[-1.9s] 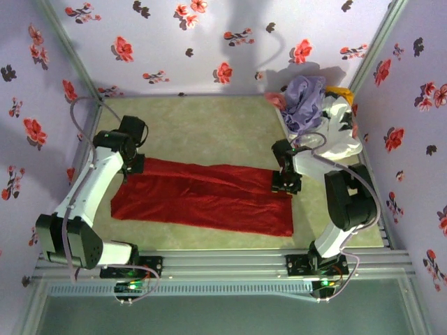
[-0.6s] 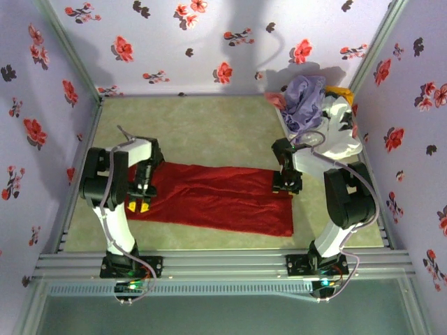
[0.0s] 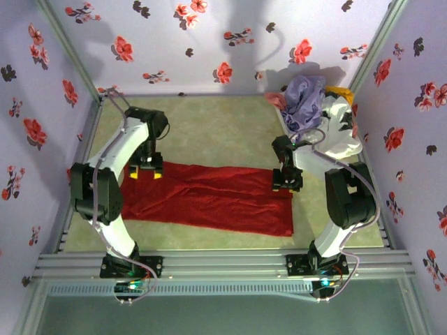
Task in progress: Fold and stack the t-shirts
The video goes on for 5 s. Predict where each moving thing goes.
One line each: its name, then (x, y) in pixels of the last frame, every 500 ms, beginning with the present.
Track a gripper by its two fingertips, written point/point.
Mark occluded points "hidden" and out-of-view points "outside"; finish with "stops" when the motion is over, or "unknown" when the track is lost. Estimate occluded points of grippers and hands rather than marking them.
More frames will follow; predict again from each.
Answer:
robot's left gripper: (137, 177)/(154, 177) (158, 177)/(170, 176) (165, 179)/(171, 177) (164, 178)/(169, 177) (166, 181)/(167, 181) (169, 193)/(169, 192) (178, 210)/(179, 210) (184, 217)/(192, 214) (154, 203)/(154, 202) (147, 221)/(147, 220) (149, 203)/(149, 202)
robot's right gripper: (278, 189)/(290, 191) (277, 183)/(289, 185) (277, 183)/(290, 185) (277, 183)/(290, 185) (277, 183)/(290, 185) (277, 183)/(290, 185) (277, 183)/(290, 185) (276, 184)/(289, 185) (272, 185)/(285, 187) (271, 185)/(284, 187) (262, 187)/(272, 188)

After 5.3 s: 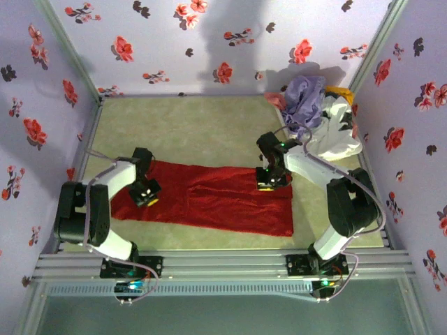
red t-shirt: (205, 196) (206, 185) (206, 172) (203, 172) (198, 176) (197, 178) (208, 174) (218, 172) stops
robot's left gripper: (153, 202)/(153, 201) (153, 176)/(154, 176) (164, 140)/(165, 139) (161, 129)/(162, 129) (162, 149)/(162, 148) (164, 144)/(164, 144) (192, 128)/(192, 128) (215, 127)/(216, 126) (192, 108)/(195, 104) (180, 201)/(187, 198) (177, 224)/(186, 221)
robot's right gripper: (261, 189)/(264, 189) (262, 189)/(267, 189) (257, 190)/(261, 190) (247, 208)/(250, 208) (226, 225)/(229, 224) (217, 231)/(220, 230) (213, 230)/(216, 230) (207, 229)/(210, 228) (206, 213)/(216, 211) (249, 224)/(260, 226) (252, 231)/(264, 234)

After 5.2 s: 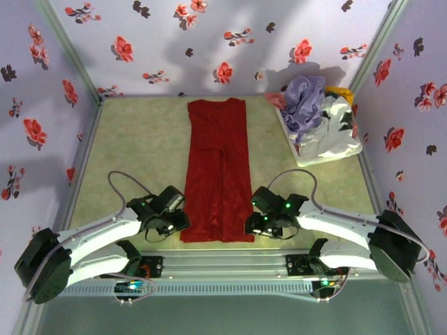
red t-shirt: (218, 172) (218, 172) (218, 172) (218, 172) (218, 172) (218, 173) (221, 175) (222, 168) (221, 157) (221, 153) (221, 150)
robot's left gripper: (179, 228)/(187, 224) (181, 232)/(188, 228) (181, 232)/(187, 228) (181, 232)/(187, 228) (181, 232)/(186, 229) (189, 232)/(189, 232) (192, 238)/(192, 238) (189, 212)/(190, 212) (184, 186)/(184, 186) (189, 162)/(189, 162) (192, 155)/(192, 154)
robot's right gripper: (249, 231)/(261, 234) (248, 232)/(259, 234) (252, 228)/(262, 229) (253, 236)/(260, 237) (248, 235)/(254, 235) (251, 233)/(251, 233) (261, 239)/(261, 239) (262, 212)/(262, 212) (258, 184)/(258, 184) (253, 158)/(254, 158) (250, 152)/(250, 152)

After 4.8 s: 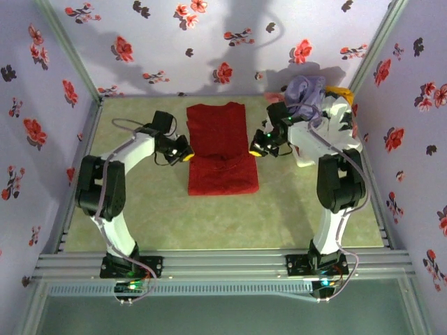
red t-shirt: (221, 151) (220, 150) (220, 149) (220, 149) (220, 149) (218, 154) (214, 164) (211, 176) (209, 179) stops
robot's left gripper: (191, 155)/(192, 155) (189, 151)/(189, 150) (184, 151)/(191, 144) (193, 165)/(201, 158) (198, 178)/(207, 172) (197, 185)/(207, 179) (194, 197)/(204, 192) (183, 216)/(194, 210) (166, 203)/(176, 195) (174, 187)/(181, 181) (178, 181)/(185, 176)
robot's right gripper: (251, 152)/(252, 152) (251, 151)/(252, 151) (249, 146)/(259, 151) (252, 156)/(262, 162) (239, 174)/(250, 179) (241, 182)/(252, 186) (236, 196)/(247, 201) (244, 193)/(255, 197) (242, 180)/(251, 181) stops

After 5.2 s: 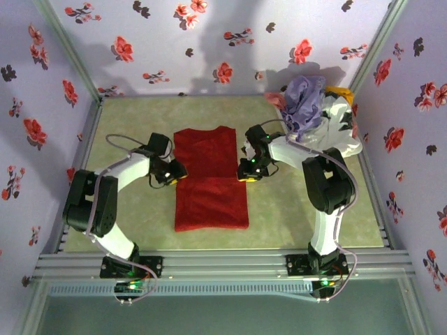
robot's left gripper: (178, 179)/(184, 175) (181, 181)/(185, 178) (180, 176)/(181, 176) (177, 175)/(177, 175) (177, 174)/(177, 174) (175, 175)/(177, 174) (162, 177)/(172, 172) (166, 220)/(175, 215) (171, 225)/(179, 220) (173, 224)/(180, 219) (175, 224)/(181, 221)
robot's right gripper: (241, 179)/(246, 180) (243, 180)/(244, 180) (242, 174)/(243, 174) (241, 171)/(241, 171) (238, 169)/(238, 169) (238, 170)/(245, 171) (245, 180)/(256, 182) (249, 214)/(260, 217) (241, 216)/(250, 218) (240, 216)/(248, 218) (240, 217)/(246, 219)

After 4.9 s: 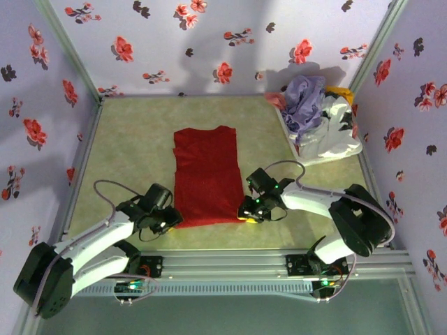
red t-shirt: (208, 177) (208, 177) (209, 182) (210, 186) (210, 184) (208, 174) (208, 169) (207, 166) (207, 163) stops
robot's left gripper: (174, 225)/(180, 220) (179, 222)/(181, 221) (178, 226)/(179, 226) (177, 239)/(178, 238) (177, 206)/(177, 206) (174, 181)/(175, 181) (175, 160)/(176, 160) (176, 149)/(176, 149) (176, 143)/(177, 143) (173, 135)/(180, 128) (188, 162)/(197, 155)
robot's right gripper: (241, 217)/(247, 219) (241, 216)/(244, 217) (244, 225)/(245, 225) (245, 234)/(246, 234) (247, 209)/(247, 209) (240, 176)/(240, 176) (237, 158)/(237, 158) (232, 149)/(232, 150) (233, 139)/(235, 140) (234, 132)/(243, 136) (218, 141)/(227, 145)

